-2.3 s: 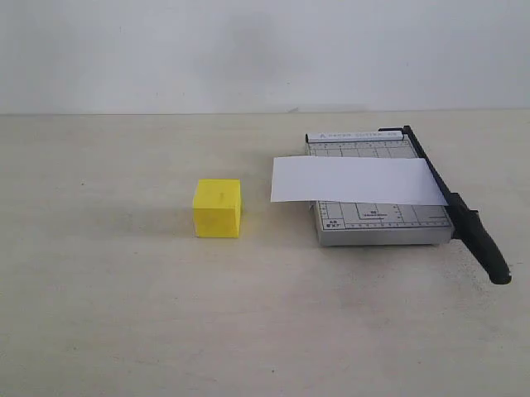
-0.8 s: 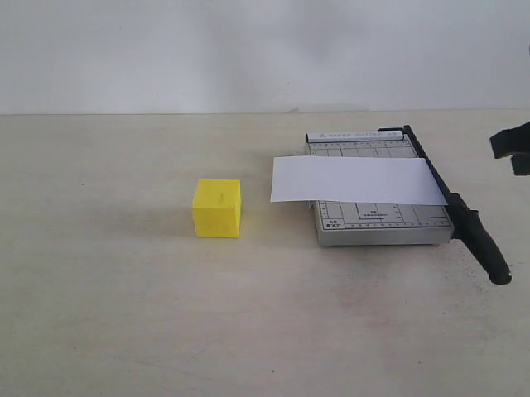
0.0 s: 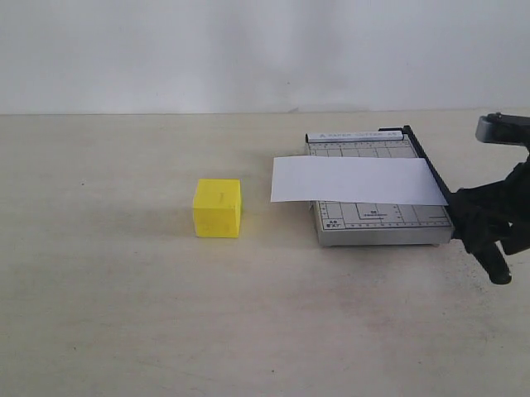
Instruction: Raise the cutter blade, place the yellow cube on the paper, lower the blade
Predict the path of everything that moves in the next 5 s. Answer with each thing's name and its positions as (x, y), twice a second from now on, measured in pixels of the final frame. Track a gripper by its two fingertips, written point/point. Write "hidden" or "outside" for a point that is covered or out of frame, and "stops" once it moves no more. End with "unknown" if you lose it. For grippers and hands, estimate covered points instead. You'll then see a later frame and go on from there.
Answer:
black cutter blade with handle: (461, 212) (461, 212) (461, 212) (464, 205) (467, 199) (472, 180) (481, 145) (482, 139) stops
robot's right gripper: (455, 246)/(495, 249) (464, 243)/(504, 246) (450, 252)/(491, 251) (461, 273)/(504, 275) (460, 263)/(480, 263) (473, 213)/(493, 214) (494, 151)/(515, 152) (491, 140)/(512, 141) (480, 138)/(520, 139) (494, 114)/outside outside

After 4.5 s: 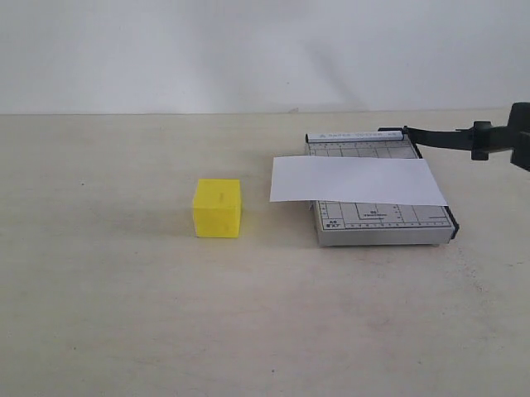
white paper strip: (355, 180) (355, 180) (355, 180) (355, 180) (355, 180) (355, 180) (355, 180) (355, 180) (357, 178) (384, 183) (397, 183)
robot's left gripper: outside outside outside outside (25, 74)/(29, 73) (311, 182)/(315, 183) (396, 212)/(399, 214) (378, 185)/(381, 186) (365, 197)/(368, 198) (385, 198)/(388, 199) (416, 205)/(419, 207)
robot's right gripper: (494, 114)/outside outside outside outside (494, 283)/(495, 283) outside (525, 287)/(526, 287) (499, 273)/(499, 273) (491, 263)/(491, 263) (486, 257)/(486, 257) (487, 258)/(487, 258)

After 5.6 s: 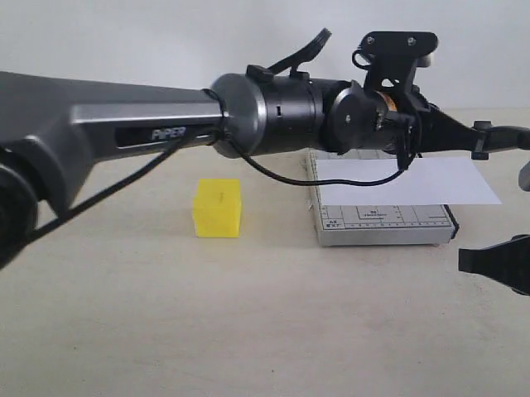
yellow cube: (217, 208) (217, 208) hidden (217, 208) (232, 212) (277, 199) (329, 182) (382, 165) (383, 168) (384, 171) (386, 171)
robot's left gripper: (434, 132)/(437, 133) (262, 145)/(265, 146) (236, 195)/(254, 199) (191, 188)/(264, 199) (211, 188)/(271, 193) (231, 184)/(272, 194) (389, 110)/(423, 132) (395, 136)/(421, 164) (393, 143)/(422, 169) (393, 146)/(421, 171) (388, 146)/(425, 179)

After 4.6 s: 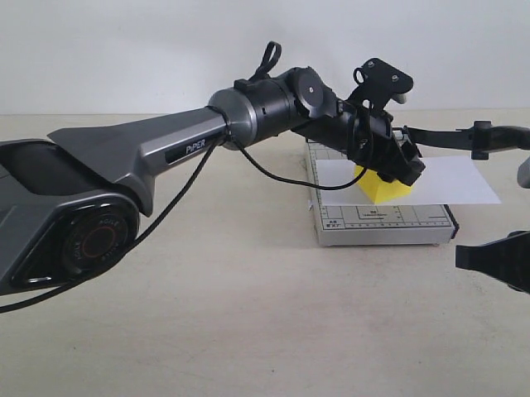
robot's left gripper: (393, 147)/(421, 172) (387, 140)/(425, 173) (406, 77)/(445, 100) (387, 85)/(390, 87) (260, 21)/(263, 23) (273, 44)/(277, 46) (424, 62)/(427, 65) outside/(25, 2) outside outside outside
robot's right gripper: (483, 254)/(483, 254) (484, 255)/(484, 255) (484, 255)/(484, 255) (484, 256)/(485, 256) (486, 258)/(486, 258) (485, 257)/(486, 257) (485, 257)/(485, 257) (485, 257)/(485, 257) (494, 233)/(495, 233) outside outside

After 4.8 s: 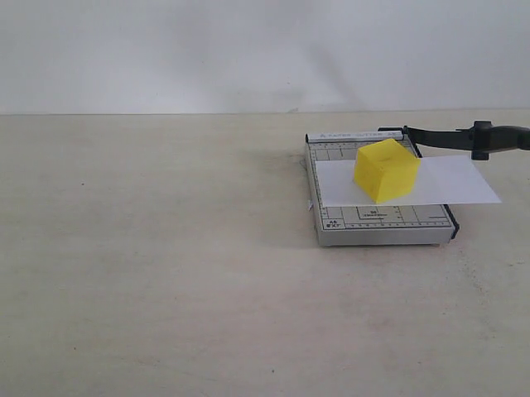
white paper strip: (405, 181) (405, 181) (405, 181) (405, 181) (405, 181) (405, 181) (405, 181) (404, 182) (400, 183) (391, 184) (389, 184)
black cutter blade with handle: (482, 139) (482, 139) (482, 139) (482, 139) (482, 139) (482, 139) (482, 139) (476, 164) (467, 194) (462, 209) (461, 212)
robot's right gripper: outside outside outside outside (501, 121)/outside (499, 130)/outside (503, 139)/outside (495, 189)/(515, 190) (480, 249)/(499, 250) (472, 277)/(491, 277) (471, 302)/(499, 304)

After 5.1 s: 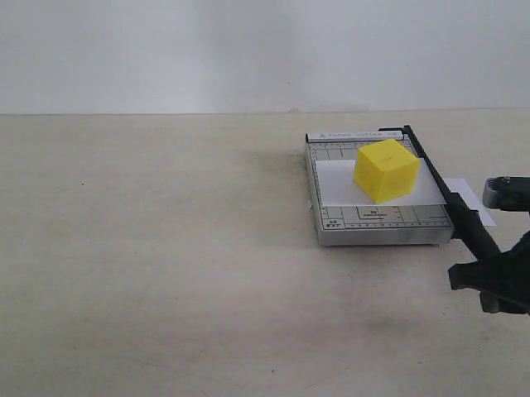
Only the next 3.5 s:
robot's right gripper: (471, 303)/(499, 305) (513, 240)/outside outside outside outside stops

